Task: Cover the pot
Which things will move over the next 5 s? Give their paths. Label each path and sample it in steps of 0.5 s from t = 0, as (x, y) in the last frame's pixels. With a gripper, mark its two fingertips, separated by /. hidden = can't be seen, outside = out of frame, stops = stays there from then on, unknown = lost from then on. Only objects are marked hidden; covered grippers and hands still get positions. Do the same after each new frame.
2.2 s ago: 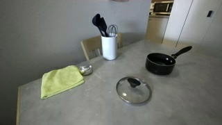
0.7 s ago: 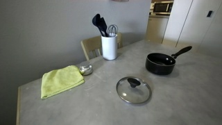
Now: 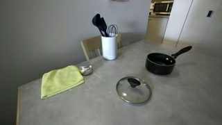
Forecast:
glass pot lid: (134, 90) (134, 90) (134, 90) (134, 90) (134, 90) (134, 90) (134, 90) (134, 90) (134, 90) (134, 90) (135, 85)
gripper: outside (190, 41)/(185, 38) (188, 43)/(180, 42) (165, 53)/(151, 59) (150, 57)/(140, 63) (148, 55)/(138, 64) (140, 68)/(130, 75) (138, 74)/(132, 84) (135, 74)/(132, 85) (133, 78)/(131, 89) (134, 82)/(133, 87)

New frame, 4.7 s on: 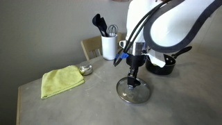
glass pot lid: (134, 90) (136, 80) (137, 70) (142, 58) (148, 50) (153, 47) (158, 51) (163, 56) (165, 58) stops
gripper: (133, 81)/(131, 89) (135, 81)/(134, 86) (136, 69)/(134, 74) (142, 51)/(139, 54) (148, 41)/(146, 44) (154, 41)/(153, 44) (160, 46)/(159, 49) (164, 51)/(163, 53) stops

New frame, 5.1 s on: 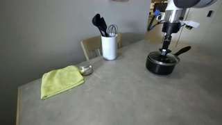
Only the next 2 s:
gripper: (164, 53)/(163, 55) (161, 52)/(160, 54) (161, 53)/(160, 55) (162, 54)/(162, 56) (165, 48)/(165, 53)

